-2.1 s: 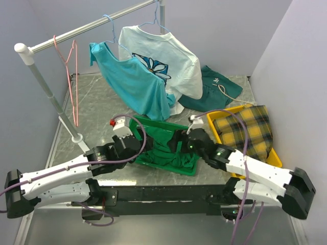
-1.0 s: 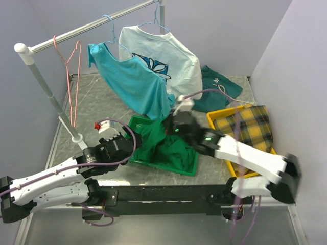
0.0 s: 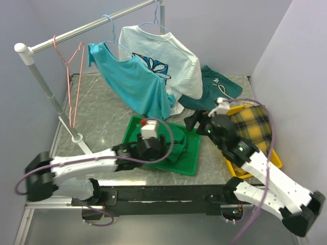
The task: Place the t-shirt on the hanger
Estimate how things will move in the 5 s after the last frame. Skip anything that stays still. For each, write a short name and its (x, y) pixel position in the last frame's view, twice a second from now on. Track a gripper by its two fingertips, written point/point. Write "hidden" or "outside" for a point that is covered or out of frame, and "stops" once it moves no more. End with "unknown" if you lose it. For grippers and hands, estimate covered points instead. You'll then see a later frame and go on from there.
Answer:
green t-shirt: (160, 143) (161, 143) (161, 144) (154, 140) (148, 137) (165, 135) (184, 134) (170, 141) (164, 146) (164, 147) (165, 144)
robot's left gripper: (152, 146)/(166, 148) (174, 149)/(185, 151) (161, 138)/(161, 138) (134, 121)/(134, 121) (124, 114)/(124, 114) (130, 116)/(130, 116) (127, 108)/(127, 108) (125, 133)/(133, 132) (147, 139)/(153, 139) (153, 147)/(162, 147) (152, 135)/(152, 135)
robot's right gripper: (185, 118)/(199, 120) (198, 127)/(211, 131) (188, 131)/(202, 133) (172, 141)/(183, 140) (164, 146)/(176, 146) (169, 132)/(169, 132) (187, 105)/(187, 105) (170, 138)/(181, 136) (168, 152)/(179, 149) (176, 152)/(177, 152) (188, 135)/(188, 135)

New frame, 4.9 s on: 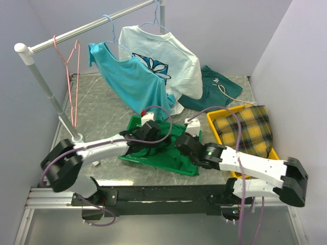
green t-shirt: (165, 146) (164, 130) (160, 107) (166, 111) (166, 141) (163, 145) stops
robot's left gripper: (156, 141)/(156, 141) (137, 103)/(137, 103) (121, 75)/(121, 75) (123, 70)/(123, 70) (141, 139)/(141, 139) (141, 131)/(153, 134) (103, 98)/(118, 99) (56, 107)/(77, 97) (61, 92)/(84, 81) (53, 80)/(74, 70) (72, 77)/(79, 73)
robot's right gripper: (184, 143)/(184, 143) (204, 98)/(204, 98) (215, 65)/(215, 65) (220, 67)/(220, 67) (199, 136)/(199, 136) (190, 133)/(200, 135) stops

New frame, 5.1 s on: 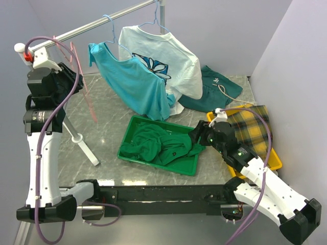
pink hanger: (78, 77) (79, 75) (85, 76) (103, 93) (139, 109) (163, 131) (156, 148) (150, 165) (152, 165) (156, 160) (162, 151)
robot's left gripper: (75, 78)/(80, 76) (84, 76)/(84, 76) (92, 75)/(92, 75) (106, 100)/(106, 100) (121, 111)/(121, 111) (159, 145)/(159, 145) (141, 169)/(141, 169) (146, 175)/(146, 175) (150, 173)/(150, 173) (153, 171)/(153, 171) (158, 163)/(158, 163)
robot's right gripper: (189, 133)/(200, 134) (190, 133)/(200, 134) (189, 134)/(200, 134) (187, 133)/(198, 133) (190, 123)/(203, 123) (197, 132)/(209, 134) (188, 148)/(198, 148) (186, 148)/(194, 148) (188, 146)/(189, 146) (189, 139)/(189, 139) (176, 117)/(176, 117)

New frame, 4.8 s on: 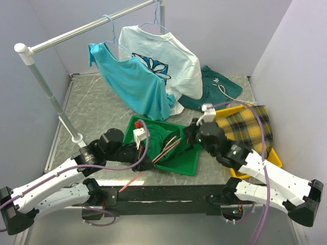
green t-shirt: (162, 143) (166, 140) (169, 139) (173, 139) (176, 139) (178, 141) (179, 143) (179, 143) (179, 143) (179, 143) (176, 142)
pink hanger: (160, 156) (165, 145) (171, 140) (176, 140) (181, 139) (185, 141) (188, 143) (188, 145) (189, 145) (189, 145) (189, 140)
robot's left gripper: (156, 168)/(156, 168) (161, 156)/(161, 156) (168, 141)/(168, 141) (173, 146)/(173, 146) (180, 148)/(180, 148) (185, 148)/(185, 148) (186, 149)/(186, 150) (164, 131)/(169, 134) (151, 151)/(161, 153) (159, 157)/(159, 157) (140, 137)/(140, 137)
robot's right gripper: (184, 129)/(184, 129) (165, 122)/(165, 122) (177, 126)/(177, 126) (185, 133)/(185, 133) (187, 135)/(196, 131) (176, 130)/(187, 125) (188, 127)/(188, 127) (190, 132)/(190, 132) (195, 134)/(195, 134) (191, 133)/(191, 133) (193, 121)/(193, 121)

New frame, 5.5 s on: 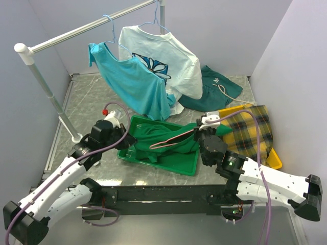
green t-shirt: (173, 140) (173, 140) (172, 141) (172, 143) (172, 143) (172, 143) (172, 143) (173, 142) (172, 138) (166, 113) (166, 134)
pink hanger: (191, 134) (193, 133) (193, 133) (193, 134) (193, 135) (193, 135) (193, 135) (192, 133) (189, 127) (188, 88) (179, 110)
robot's left gripper: (136, 140)/(136, 140) (129, 135)/(129, 135) (130, 131)/(131, 131) (130, 135)/(137, 135) (143, 145)/(148, 148) (143, 146)/(148, 149) (148, 148)/(151, 149) (154, 146)/(154, 146) (160, 130)/(160, 130) (159, 85)/(159, 85) (149, 98)/(162, 108)
robot's right gripper: (199, 119)/(199, 119) (201, 119)/(201, 119) (199, 120)/(199, 120) (194, 121)/(194, 121) (192, 123)/(192, 123) (192, 123)/(192, 123) (192, 123)/(192, 123) (191, 122)/(191, 122) (185, 115)/(185, 115) (187, 73)/(187, 73) (175, 93)/(175, 93)

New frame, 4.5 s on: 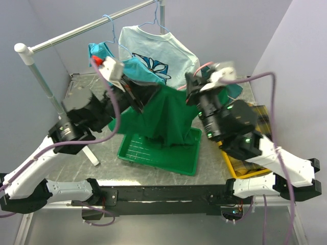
green t-shirt: (166, 113) (166, 134) (164, 138) (163, 142) (161, 143) (161, 143) (159, 143) (155, 138) (143, 119) (140, 117) (127, 120)
pink hanger: (188, 88) (179, 110) (174, 113) (171, 117) (169, 119) (168, 120) (164, 118) (155, 109) (130, 81) (126, 78) (105, 80)
robot's left gripper: (159, 85)/(159, 85) (148, 99)/(162, 108) (139, 122)/(148, 130) (153, 138)/(153, 138) (145, 135)/(151, 141) (145, 136)/(148, 139) (145, 139)/(145, 139) (134, 136)/(134, 136) (107, 118)/(107, 118) (99, 118)/(99, 118) (92, 118)/(92, 118)
robot's right gripper: (187, 73)/(187, 73) (175, 93)/(175, 93) (174, 94)/(174, 94) (170, 98)/(170, 98) (166, 102)/(166, 102) (168, 102)/(168, 102) (162, 105)/(168, 101) (174, 99)/(194, 93) (203, 92)/(218, 98) (176, 109)/(188, 113) (139, 139)/(151, 138)

